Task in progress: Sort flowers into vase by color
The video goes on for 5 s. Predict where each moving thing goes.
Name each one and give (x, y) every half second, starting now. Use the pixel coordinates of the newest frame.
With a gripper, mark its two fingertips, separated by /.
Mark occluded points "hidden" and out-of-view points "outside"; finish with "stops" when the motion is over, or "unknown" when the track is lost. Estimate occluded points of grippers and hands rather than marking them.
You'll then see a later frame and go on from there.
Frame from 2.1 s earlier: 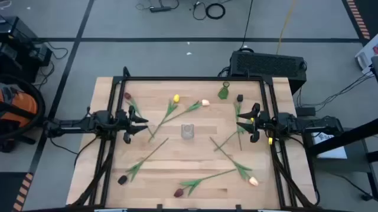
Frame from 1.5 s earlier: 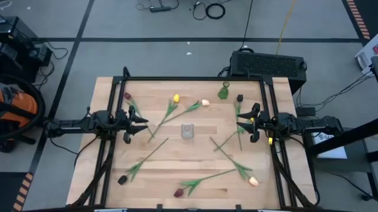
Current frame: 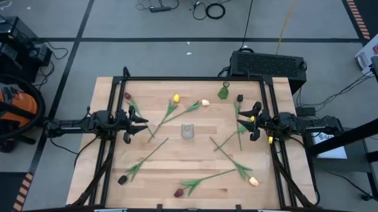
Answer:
robot's right gripper: (237, 120)/(238, 113) (237, 117)/(238, 111) (231, 113)/(234, 106) (221, 102)/(225, 96) (229, 106)/(235, 103) (237, 111)/(243, 111) (243, 121)/(249, 124) (244, 125)/(250, 130) (242, 124)/(247, 129) (242, 128)/(246, 131) (243, 128)/(244, 129)

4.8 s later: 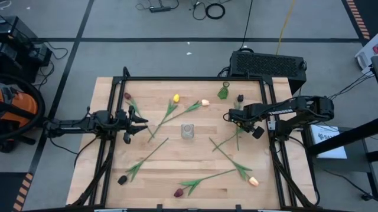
yellow tulip: (239, 131) (239, 124) (242, 97) (242, 73) (239, 56) (235, 51) (234, 49) (234, 50) (231, 58) (229, 65) (226, 69)
robot's right gripper: (244, 129)/(244, 129) (240, 120)/(240, 120) (246, 93)/(246, 93) (238, 70)/(238, 70) (236, 54)/(236, 54) (235, 52)/(235, 52) (232, 48)/(232, 48) (233, 49)/(233, 49) (230, 59)/(230, 59) (227, 68)/(227, 68) (225, 68)/(229, 67)

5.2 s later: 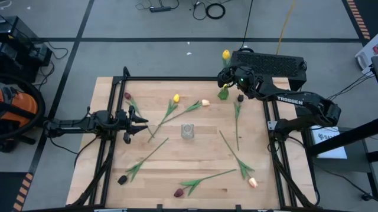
robot's left gripper: (148, 122)/(148, 127) (148, 122)/(148, 127) (148, 122)/(148, 127) (148, 120)/(148, 125) (148, 119)/(148, 124) (142, 109)/(142, 113) (149, 101)/(153, 103) (138, 98)/(143, 97) (129, 105)/(134, 104) (133, 109)/(138, 107) (135, 109)/(138, 108)
robot's right gripper: (224, 68)/(230, 67) (232, 71)/(239, 69) (233, 91)/(239, 90) (232, 102)/(237, 101) (227, 109)/(233, 109) (226, 113)/(232, 113) (226, 113)/(232, 112) (227, 115)/(232, 113) stops

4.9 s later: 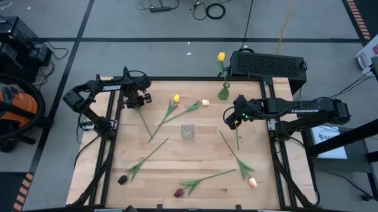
dark red tulip: (138, 110) (138, 110) (149, 92) (165, 72) (182, 90) (183, 98) (186, 104) (191, 108) (188, 111) stops
robot's left gripper: (134, 110)/(139, 109) (138, 107)/(138, 107) (152, 92)/(152, 92) (167, 76)/(167, 76) (185, 94)/(185, 94) (186, 101)/(186, 101) (188, 106)/(188, 106) (193, 110)/(193, 110) (190, 114)/(190, 115) (189, 115)/(189, 117) (190, 113)/(189, 118)

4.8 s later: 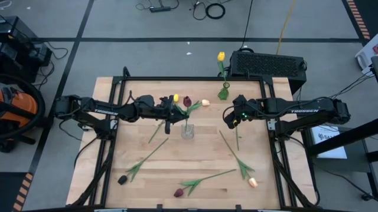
dark red tulip: (187, 112) (191, 111) (194, 111) stops
yellow tulip: (168, 113) (168, 113) (168, 113) (168, 113) (168, 113) (168, 113) (168, 113) (167, 106) (164, 89) (161, 72) (181, 89)
robot's left gripper: (189, 114)/(189, 117) (189, 114)/(189, 121) (181, 110)/(181, 117) (170, 103)/(173, 109) (167, 104)/(171, 107) (168, 102)/(172, 106) (166, 110)/(170, 114) (166, 112)/(167, 112) (166, 98)/(166, 98) (161, 72)/(161, 73) (182, 96)/(182, 96)
robot's right gripper: (228, 116)/(233, 112) (228, 116)/(233, 112) (228, 116)/(233, 112) (228, 116)/(233, 112) (227, 114)/(232, 111) (226, 114)/(232, 111) (227, 114)/(232, 111) (227, 114)/(232, 111) (227, 114)/(232, 111) (225, 114)/(230, 111) (222, 113)/(224, 108)

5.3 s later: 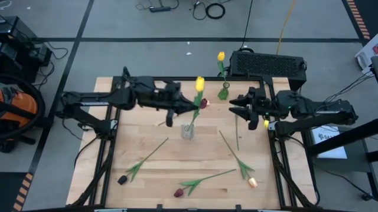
yellow tulip: (197, 101) (210, 109) (210, 109) (211, 110) (212, 111) (212, 111) (218, 110) (235, 92) (248, 77) (240, 66) (238, 59)
robot's left gripper: (198, 106)/(198, 107) (211, 115)/(211, 115) (211, 114)/(211, 114) (210, 114)/(210, 115) (212, 116)/(212, 116) (212, 114)/(212, 117) (208, 107)/(208, 112) (185, 92)/(186, 97) (160, 81)/(161, 85) (149, 71)/(151, 75) (147, 68)/(149, 71)
robot's right gripper: (229, 109)/(229, 102) (221, 111)/(220, 104) (215, 115)/(213, 107) (209, 115)/(208, 108) (208, 112)/(208, 111) (208, 112)/(208, 112) (214, 110)/(214, 110) (234, 90)/(234, 90) (244, 76)/(244, 75) (238, 61)/(238, 61) (236, 55)/(236, 55)

